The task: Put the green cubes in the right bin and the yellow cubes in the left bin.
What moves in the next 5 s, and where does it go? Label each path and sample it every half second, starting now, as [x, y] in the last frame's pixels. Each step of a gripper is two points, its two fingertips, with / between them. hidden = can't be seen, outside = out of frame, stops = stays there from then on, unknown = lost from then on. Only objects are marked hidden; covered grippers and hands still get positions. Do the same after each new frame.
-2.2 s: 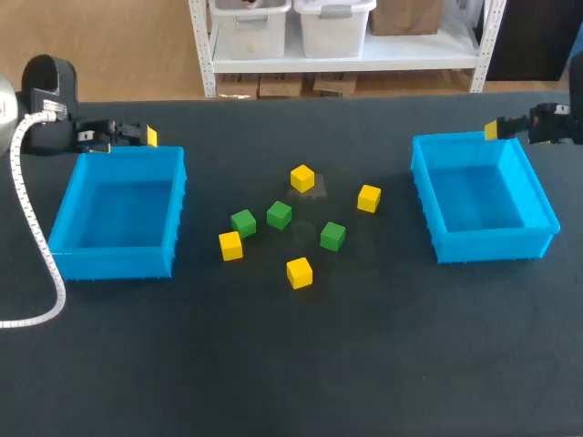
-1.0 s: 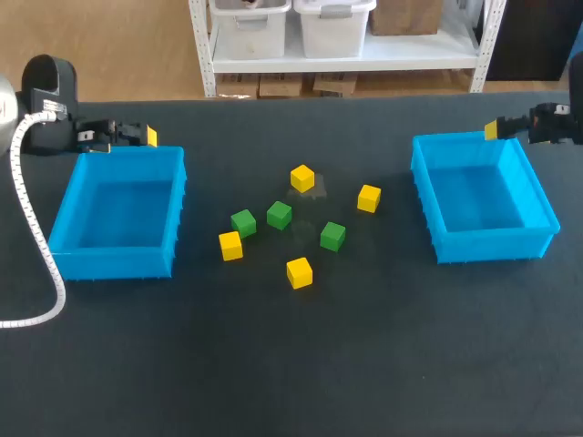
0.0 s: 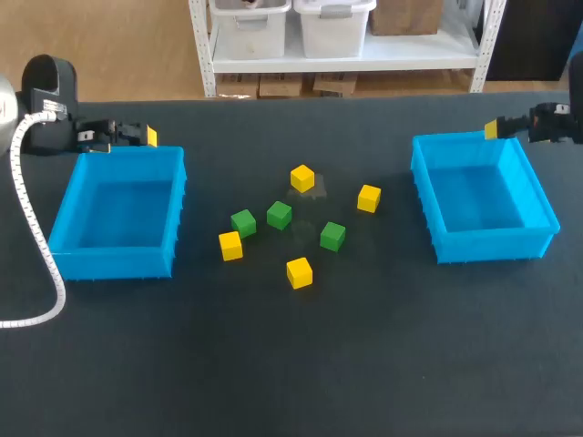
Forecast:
green cube: [279, 215] [279, 215] [279, 215] [279, 215] [279, 215] [279, 215] [279, 215] [279, 214] [281, 199] [302, 172] [339, 146]
robot's right gripper: [489, 133]/[530, 135] [424, 109]/[465, 91] [357, 123]/[387, 91] [313, 167]/[336, 134] [286, 197]/[305, 157] [283, 224]/[302, 185] [278, 228]/[297, 190] [276, 229]/[291, 202] [280, 203]/[288, 189] [293, 173]/[303, 160] [338, 147]/[350, 134]

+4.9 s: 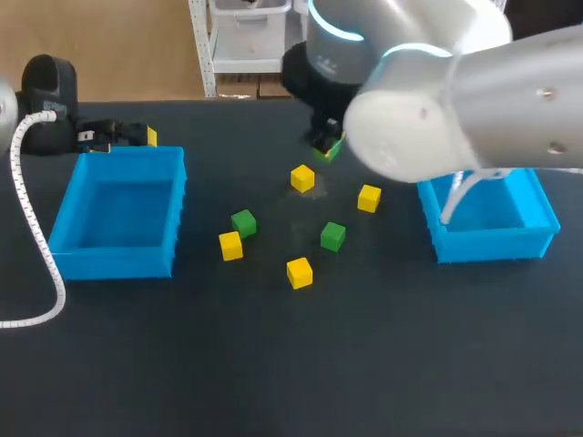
green cube: [328, 149] [387, 142] [438, 151] [461, 165] [462, 193] [458, 196] [455, 194] hidden hidden hidden hidden
robot's right gripper: [327, 151]/[338, 138] [383, 145]/[397, 133] [435, 153]/[451, 143] [466, 167]/[483, 158] [473, 175]/[493, 165] [429, 167]/[474, 138] [370, 179]/[406, 142] [335, 211]/[366, 175] [327, 244]/[357, 208] [325, 250]/[355, 215] [334, 240]/[344, 228]

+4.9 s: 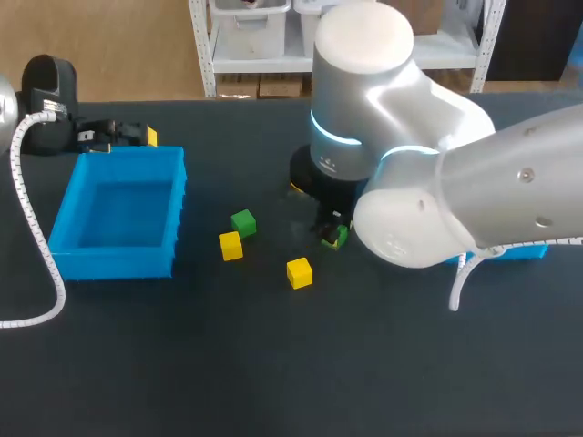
green cube: [334, 236] [335, 216] [362, 167] [410, 165] [459, 164] [478, 190] [486, 213] stops
robot's right gripper: [333, 243]/[345, 228] [334, 223]/[344, 210] [358, 174]/[370, 161] [417, 160]/[433, 149] [464, 166]/[481, 157] [474, 171]/[491, 162] [429, 159]/[475, 130] [363, 158]/[401, 123] [298, 170]/[328, 131] [263, 188]/[289, 148] [258, 197]/[276, 157]

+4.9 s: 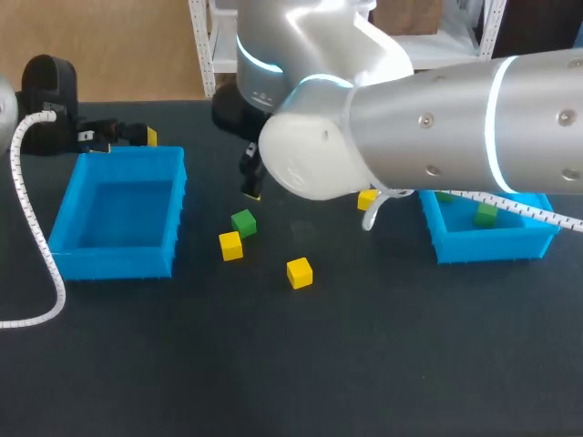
green cube: [243, 223] [243, 223] [243, 223] [243, 223] [243, 224] [243, 225] [244, 225] [246, 226] [262, 196] [286, 171] [344, 164]
robot's right gripper: [256, 196]/[276, 156] [261, 207]/[272, 167] [266, 215]/[266, 174] [259, 221]/[252, 179] [259, 232]/[247, 191] [254, 238]/[240, 197] [254, 240]/[242, 202] [253, 231]/[249, 217] [257, 208]/[255, 193] [289, 175]/[291, 160] [344, 160]/[350, 145]

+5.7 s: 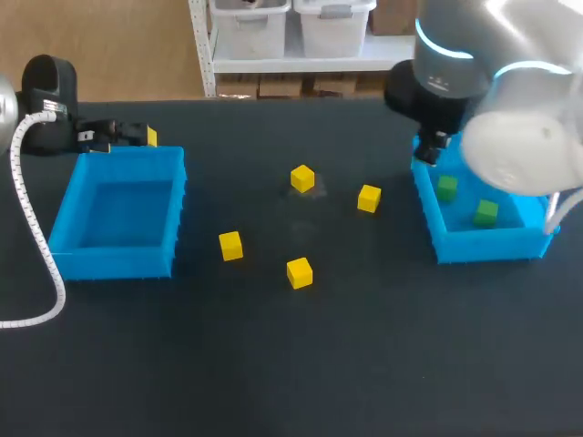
green cube: [425, 153] hidden hidden [487, 190] [488, 178] stops
robot's left gripper: [107, 147]/[151, 142] [107, 147]/[151, 142] [107, 147]/[151, 142] [107, 147]/[151, 142] [107, 147]/[151, 142] [107, 147]/[151, 142] [108, 134]/[151, 134] [105, 80]/[137, 87] [144, 52]/[168, 64] [181, 41]/[201, 50] [211, 49]/[226, 65]
robot's right gripper: [432, 161]/[441, 146] [470, 174]/[481, 160] [484, 182]/[496, 168] [488, 187]/[507, 167] [483, 181]/[522, 145] stops

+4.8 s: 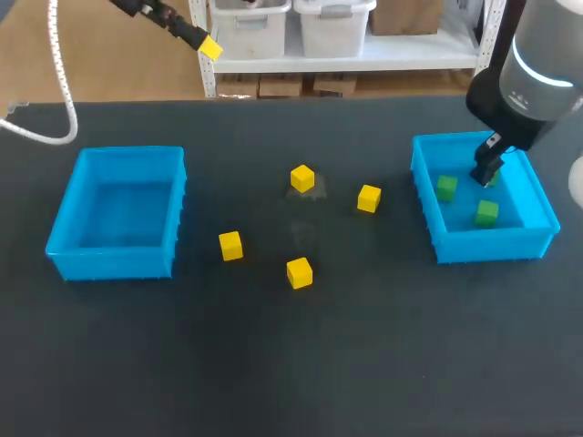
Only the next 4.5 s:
robot's left gripper: [198, 44]/[215, 55] [233, 63]/[246, 83] [256, 78]/[269, 99] [273, 86]/[282, 112] [296, 108]/[304, 135] [311, 135]/[317, 160] [308, 142]/[315, 167] [307, 142]/[315, 167] [328, 162]/[333, 188] [310, 169]/[318, 198]

